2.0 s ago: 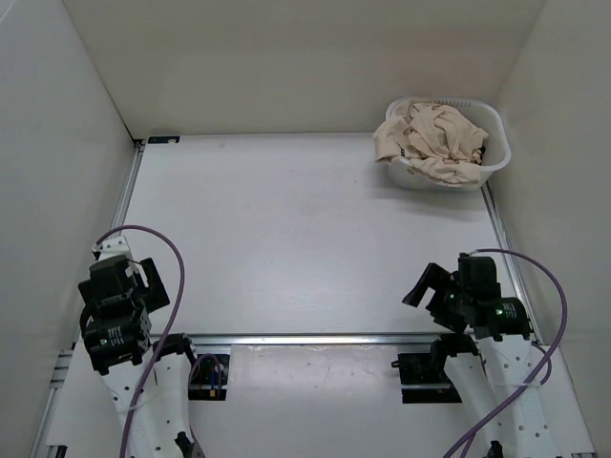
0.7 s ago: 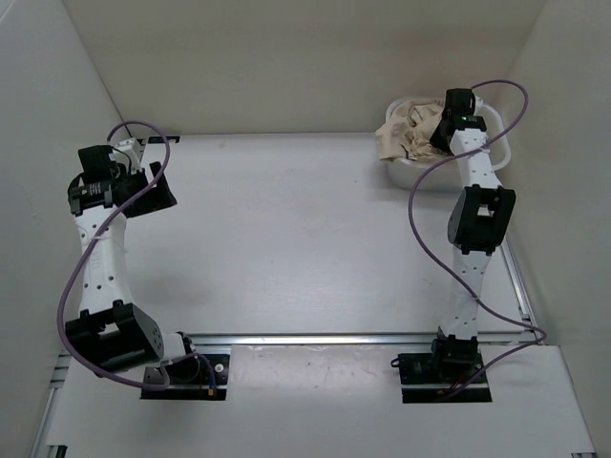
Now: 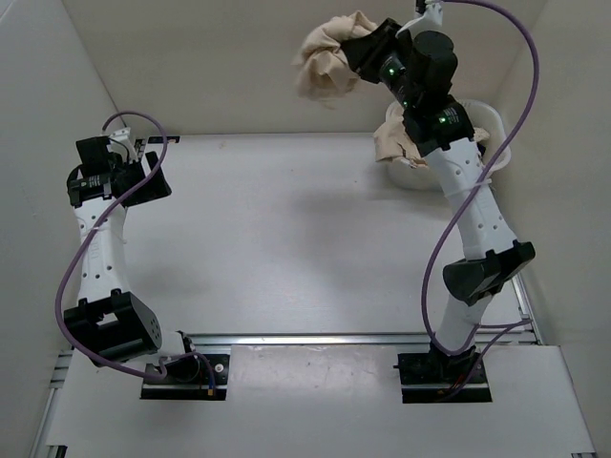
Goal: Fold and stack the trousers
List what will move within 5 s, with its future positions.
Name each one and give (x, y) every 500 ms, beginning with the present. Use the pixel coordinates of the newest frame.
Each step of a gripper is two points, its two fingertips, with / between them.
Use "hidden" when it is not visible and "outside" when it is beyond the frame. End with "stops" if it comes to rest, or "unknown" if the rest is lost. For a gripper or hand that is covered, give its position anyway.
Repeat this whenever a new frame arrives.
beige drawstring trousers: (329, 59) (311, 204) (310, 207) (306, 210) (289, 217) (279, 286) (279, 286) (288, 260) (298, 234) (300, 232) (310, 224)
robot's left gripper: (138, 198)/(169, 189) (136, 192)/(167, 184) (151, 207)/(181, 200) (156, 211)/(185, 204) (157, 207)/(186, 200) (171, 210)/(198, 205) (206, 299)/(234, 308) (229, 289)/(229, 290) (229, 250)/(246, 254) (255, 289)/(275, 306) (264, 296)/(265, 297)
robot's right gripper: (347, 44)/(352, 46) (328, 216)/(351, 223) (291, 191)/(315, 181) (292, 209)/(292, 209) (321, 160)/(321, 160) (385, 260)/(412, 265) (354, 279)/(377, 282) (355, 253)/(355, 253) (362, 227)/(388, 231) (385, 231)/(403, 239) (390, 235)/(390, 235)

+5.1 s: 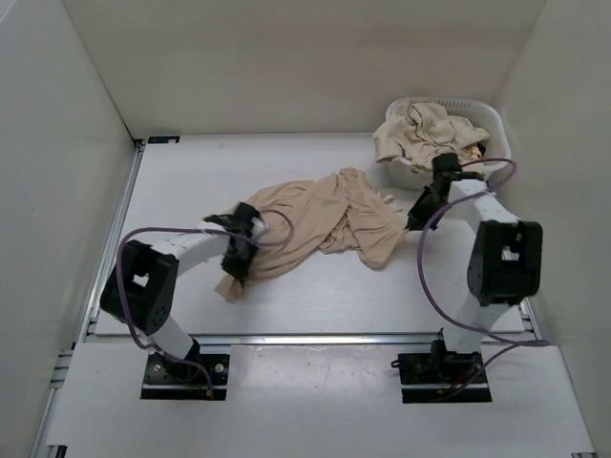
beige drawstring trousers: (313, 221) (308, 225) (298, 223) (302, 218) (305, 219) (306, 219) (300, 223) (290, 241) (290, 252) (291, 253) (294, 258)
robot's left gripper: (241, 279)/(241, 280) (142, 221)/(142, 221) (101, 126)/(102, 126) (167, 133)/(195, 130) (162, 233)/(192, 229) (183, 240)/(206, 238) (157, 223)/(158, 223) (159, 213)/(164, 211) (131, 235)/(161, 228) (129, 297)/(159, 286) (128, 303)/(146, 297)
robot's right gripper: (409, 229)/(409, 229) (470, 226)/(470, 226) (507, 208)/(507, 208) (490, 227)/(490, 227) (477, 237)/(477, 237) (475, 241)/(475, 241) (491, 235)/(491, 235) (492, 226)/(492, 226) (481, 235)/(481, 235) (486, 284)/(486, 284) (486, 301)/(486, 301)

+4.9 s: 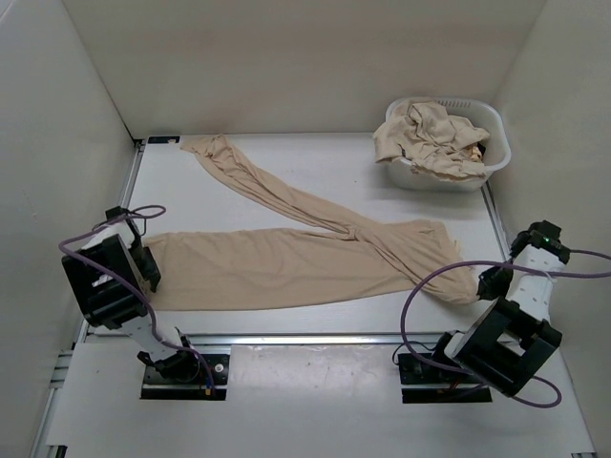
beige drawstring trousers: (293, 255) (297, 270) (298, 273) (298, 273) (299, 274) (296, 276) (295, 277) (295, 277) stops
robot's left gripper: (135, 298)/(153, 292) (99, 311)/(129, 299) (144, 183)/(174, 177) (215, 172)/(240, 172) (218, 188)/(218, 188) (158, 187)/(184, 181) (182, 212)/(199, 207) (189, 205)/(189, 205) (128, 236)/(128, 236) (108, 279)/(136, 269) (122, 234)/(150, 226)
robot's right gripper: (481, 298)/(481, 298) (485, 303)/(497, 333) (470, 240)/(488, 262) (436, 235)/(448, 251) (441, 249)/(441, 249) (441, 251)/(441, 251) (441, 252)/(441, 252) (441, 247)/(443, 249) (441, 246)/(441, 246) (443, 246)/(443, 246) (450, 240)/(450, 240)

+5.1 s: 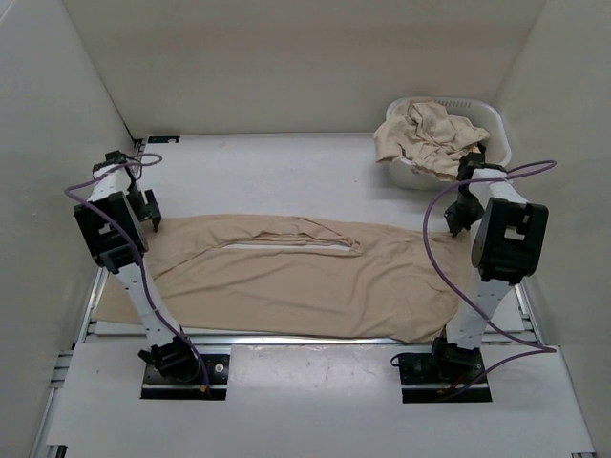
beige drawstring trousers: (290, 277) (289, 275) (288, 274) (288, 273) (288, 273) (288, 271) (285, 268) (275, 264) stops
robot's left gripper: (126, 238)/(154, 230) (135, 219)/(160, 209) (140, 199)/(164, 188) (133, 195)/(158, 185) (156, 201)/(169, 198) (162, 199)/(163, 199) (135, 156)/(135, 156) (127, 228)/(148, 221) (115, 224)/(140, 215) (127, 232)/(145, 226) (130, 235)/(145, 231)
robot's right gripper: (455, 236)/(455, 236) (457, 236)/(457, 236) (464, 236)/(464, 236) (463, 234)/(463, 234) (454, 225)/(466, 234) (456, 233)/(456, 233) (466, 211)/(466, 211) (462, 244)/(462, 244) (461, 243)/(461, 243) (467, 235)/(467, 235) (475, 230)/(475, 230)

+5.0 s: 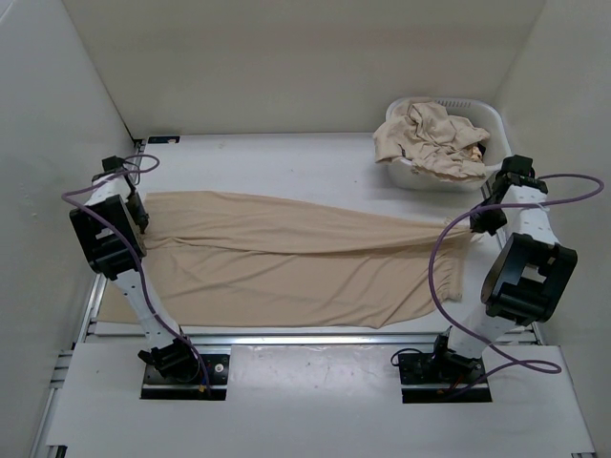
beige drawstring trousers: (273, 263) (276, 263) (278, 261) (284, 257) (284, 257) (284, 257) (284, 257) (285, 256) (297, 256) (288, 268) (293, 263)
robot's left gripper: (134, 235)/(142, 232) (133, 248)/(154, 240) (142, 233)/(143, 233) (125, 236)/(150, 226) (132, 211)/(152, 203) (151, 212)/(156, 209) (153, 216)/(161, 213) (154, 209)/(154, 209) (102, 182)/(103, 182) (102, 226)/(102, 226) (100, 190)/(100, 190)
robot's right gripper: (474, 231)/(474, 231) (480, 232)/(480, 232) (480, 228)/(480, 228) (480, 225)/(480, 225) (480, 228)/(480, 228) (481, 230)/(481, 230) (481, 232)/(481, 232) (483, 230)/(483, 230) (504, 226)/(504, 226) (474, 281)/(474, 281) (495, 245)/(495, 245)

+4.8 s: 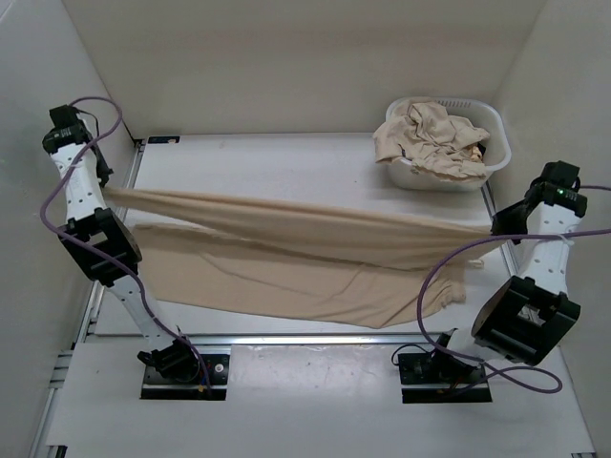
beige drawstring trousers: (295, 258) (290, 270) (289, 278) (290, 279) stops
robot's left gripper: (99, 187)/(100, 187) (100, 233)/(100, 233) (107, 271)/(107, 271) (97, 280)/(121, 270) (110, 265)/(132, 257) (111, 259)/(120, 256) (111, 256)/(130, 249) (116, 245)/(134, 237) (127, 260)/(140, 253) (126, 255)/(141, 246) (124, 251)/(133, 246)
robot's right gripper: (494, 233)/(494, 233) (482, 284)/(482, 284) (477, 307)/(477, 307) (480, 292)/(490, 311) (458, 273)/(469, 287) (436, 280)/(443, 287) (442, 289)/(442, 290) (448, 279)/(449, 279) stops

